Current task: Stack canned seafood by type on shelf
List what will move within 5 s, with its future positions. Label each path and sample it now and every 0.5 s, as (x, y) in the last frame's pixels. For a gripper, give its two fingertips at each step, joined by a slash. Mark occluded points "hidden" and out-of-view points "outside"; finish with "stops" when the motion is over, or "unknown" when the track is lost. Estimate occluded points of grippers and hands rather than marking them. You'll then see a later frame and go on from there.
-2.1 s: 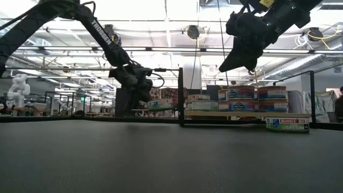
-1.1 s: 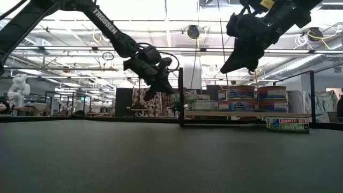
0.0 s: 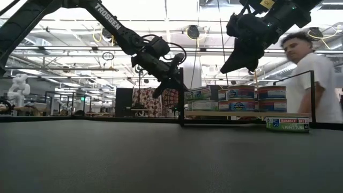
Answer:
green tuna can: (198, 94) (198, 95) (198, 96) (200, 103) (202, 112) (201, 112) (201, 112) (201, 111) (199, 110) (204, 66) (205, 60)
left gripper: (189, 90)/(184, 94) (190, 90)/(185, 94) (191, 90)/(184, 93) (181, 87)/(175, 91) (166, 83)/(162, 88) (161, 81)/(158, 83) (155, 79)/(152, 81) (152, 70)/(150, 73) (156, 71)/(154, 74) (168, 43)/(174, 63) (184, 39)/(188, 62)
right gripper: (220, 71)/(223, 74) (220, 71)/(223, 74) (220, 71)/(223, 74) (221, 71)/(224, 74) (221, 72)/(224, 75) (218, 74)/(221, 78) (207, 92)/(211, 95) (204, 102)/(210, 104) (203, 101)/(208, 103) (210, 55)/(220, 63) (210, 49)/(221, 58)

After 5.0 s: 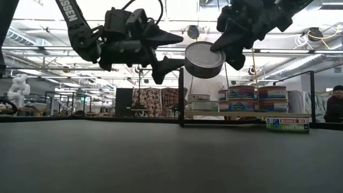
green tuna can: (205, 60) (205, 60) (205, 61) (206, 65) (208, 71) (223, 78) (222, 81) (213, 86) (210, 87) stops
left gripper: (184, 39)/(188, 62) (190, 44)/(191, 61) (196, 49)/(193, 61) (199, 53)/(194, 66) (203, 59)/(195, 74) (220, 67)/(214, 83) (222, 72)/(217, 86) (213, 77)/(208, 91) (210, 77)/(206, 92) stops
right gripper: (210, 49)/(221, 58) (210, 50)/(221, 58) (210, 50)/(221, 58) (218, 52)/(228, 54) (233, 55)/(239, 46) (250, 44)/(256, 35) (266, 33)/(271, 32) (272, 34)/(277, 32) (273, 34)/(277, 33) (274, 34)/(278, 34) (275, 36)/(279, 35)

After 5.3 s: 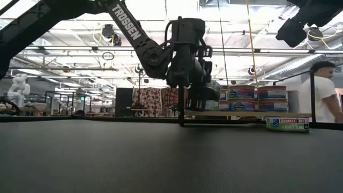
left gripper: (208, 79)/(204, 94) (208, 79)/(204, 94) (208, 79)/(204, 94) (210, 80)/(205, 94) (212, 80)/(207, 95) (214, 80)/(210, 96) (217, 80)/(212, 96) (219, 79)/(215, 96) (220, 80)/(217, 96) (221, 79)/(218, 96) (227, 78)/(223, 97)
right gripper: (275, 37)/(280, 36) (253, 54)/(256, 54) (230, 70)/(233, 72) (220, 80)/(223, 82) (219, 84)/(222, 86) (219, 89)/(221, 91) (218, 88)/(221, 90) (218, 88)/(221, 90) (219, 89)/(222, 91) stops

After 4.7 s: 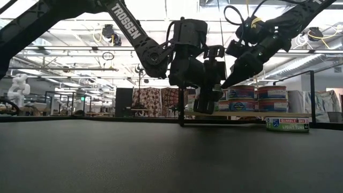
green tuna can: hidden hidden hidden hidden hidden hidden hidden hidden hidden (21, 123) (31, 123)
left gripper: (221, 79)/(218, 96) (231, 77)/(227, 97) (239, 57)/(236, 79) (233, 17)/(229, 34) (152, 25)/(149, 24) (71, 48)/(69, 46) outside outside outside (20, 116)/(15, 115) (40, 109)/(30, 109)
right gripper: (220, 87)/(223, 90) (221, 89)/(224, 91) (226, 76)/(229, 78) (239, 55)/(243, 60) (260, 48)/(265, 56) (256, 44)/(262, 52) (251, 37)/(256, 44) (236, 15)/(242, 23) (231, 8)/(236, 17) (230, 10)/(236, 18) (233, 17)/(239, 25)

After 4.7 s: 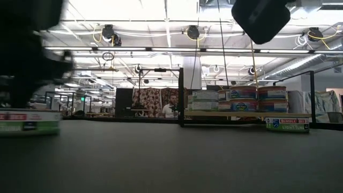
green tuna can: (21, 123) (38, 123) (45, 123) (101, 125) (126, 125) stops
left gripper: (20, 116)/(15, 115) (53, 105)/(40, 106) (14, 114)/(28, 113) (67, 119)/(69, 118) (100, 103)/(97, 102) (115, 101)/(111, 98) (124, 111)/(118, 110) (125, 113)/(118, 115) (124, 113)/(116, 118) (124, 114)/(115, 121) (128, 110)/(119, 119)
right gripper: (232, 12)/(237, 20) (235, 21)/(240, 28) (240, 17)/(245, 24) (241, 4)/(247, 12) (245, 11)/(250, 19) (252, 14)/(257, 22) (251, 12)/(257, 20) (251, 12)/(257, 20) (252, 12)/(257, 20) stops

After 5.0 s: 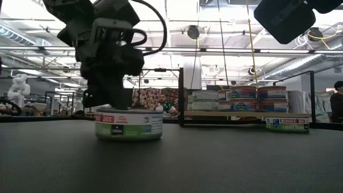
green tuna can: (129, 125) (168, 85) (174, 71) (176, 59) (174, 52) (152, 70) (147, 120) (147, 120) (147, 120) (150, 120) (156, 115)
left gripper: (128, 110)/(119, 119) (151, 71)/(142, 80) (157, 60)/(150, 67) (162, 51)/(158, 57) (163, 46)/(160, 50) (146, 62)/(141, 64) (132, 101)/(127, 105) (134, 107)/(129, 114) (140, 112)/(131, 118) (146, 113)/(136, 119) (148, 108)/(141, 114)
right gripper: (254, 14)/(259, 21) (259, 12)/(264, 19) outside outside outside outside outside outside (207, 40)/(209, 44) (208, 57)/(211, 61) (209, 67)/(211, 71)

